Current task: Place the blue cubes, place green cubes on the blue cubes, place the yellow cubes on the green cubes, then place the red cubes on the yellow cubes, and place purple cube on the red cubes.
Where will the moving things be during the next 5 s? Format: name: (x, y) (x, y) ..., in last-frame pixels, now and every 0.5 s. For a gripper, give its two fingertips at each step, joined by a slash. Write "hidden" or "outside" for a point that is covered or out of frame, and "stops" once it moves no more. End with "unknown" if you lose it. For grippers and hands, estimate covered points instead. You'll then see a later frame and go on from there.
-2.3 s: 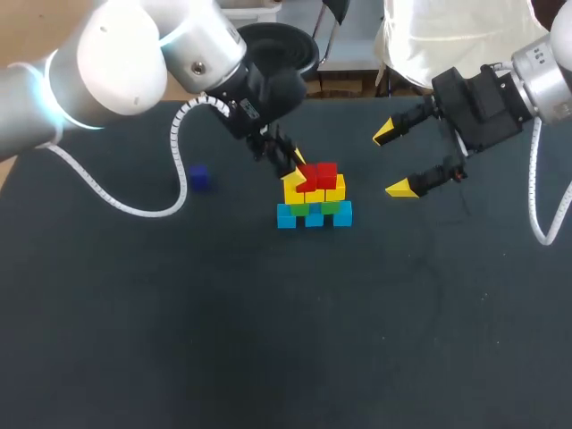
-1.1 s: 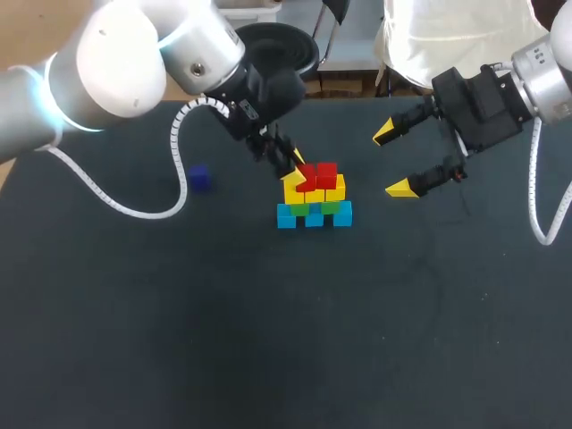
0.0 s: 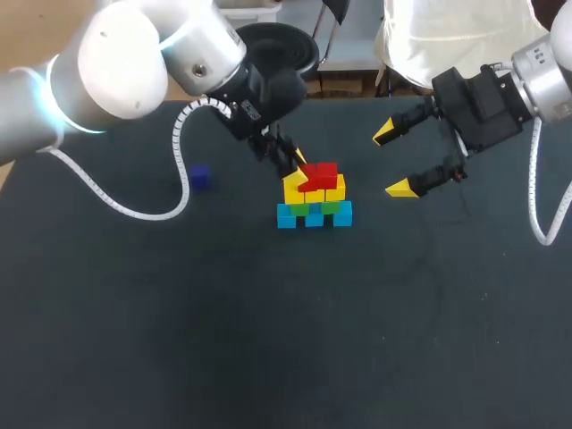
robot's left gripper: (302, 169)/(302, 180) (300, 163)/(302, 186) (278, 150)/(283, 175) (284, 182)/(284, 184) (291, 183)/(291, 183) (289, 178)/(289, 179) (291, 175)/(291, 175) (285, 177)/(285, 177) (291, 179)/(291, 179) (289, 176)/(289, 176) (270, 154)/(271, 162)

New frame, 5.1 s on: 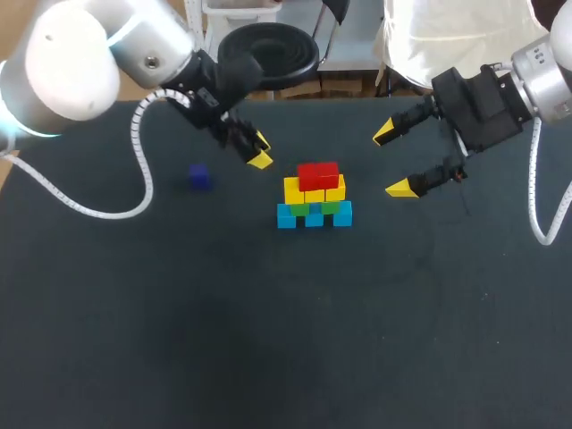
robot's left gripper: (265, 152)/(267, 162) (240, 125)/(243, 157) (238, 124)/(242, 156) (189, 138)/(194, 168) (187, 140)/(193, 171) (178, 145)/(182, 173) (187, 156)/(191, 183) (188, 163)/(194, 193) (196, 165)/(201, 196) (196, 157)/(202, 187) (193, 161)/(198, 192)

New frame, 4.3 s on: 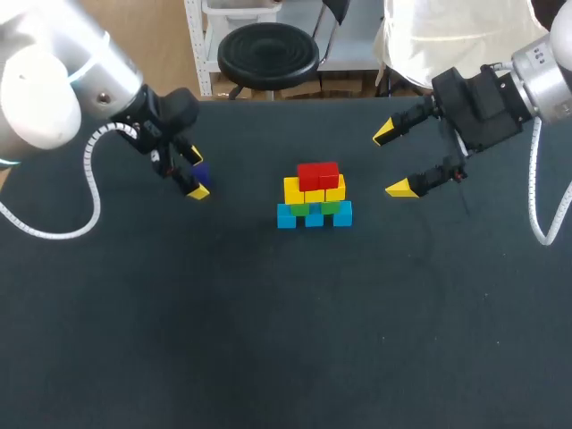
purple cube: (199, 177) (199, 177) (199, 177) (199, 177) (199, 176) (198, 175) (199, 176) (202, 166) (211, 149) (224, 147) (226, 147)
robot's left gripper: (199, 163)/(204, 194) (190, 158)/(196, 189) (191, 159)/(197, 189) (190, 162)/(197, 191) (194, 164)/(199, 185) (191, 162)/(197, 183) (193, 164)/(197, 181) (193, 167)/(196, 177) (207, 138)/(209, 149) (220, 136)/(221, 149) (220, 137)/(221, 150)

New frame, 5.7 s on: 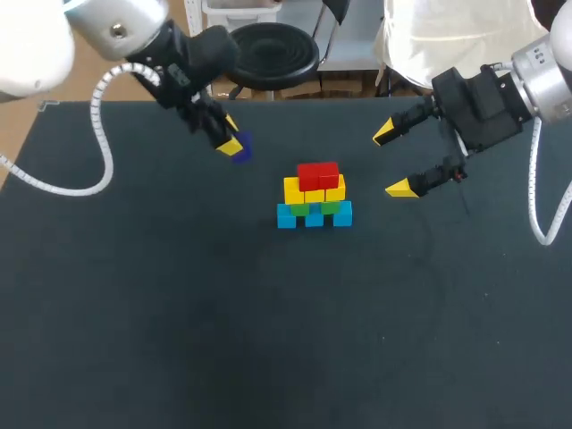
purple cube: (240, 147) (282, 155) (287, 153) (294, 152) (301, 150) (308, 150) (313, 154) (318, 158) (320, 160) stops
robot's left gripper: (232, 136)/(235, 149) (276, 143)/(278, 156) (279, 142)/(282, 153) (284, 143)/(287, 153) (284, 143)/(288, 153) (305, 142)/(308, 153) (308, 149)/(312, 160) (313, 146)/(316, 158) (312, 149)/(316, 160) stops

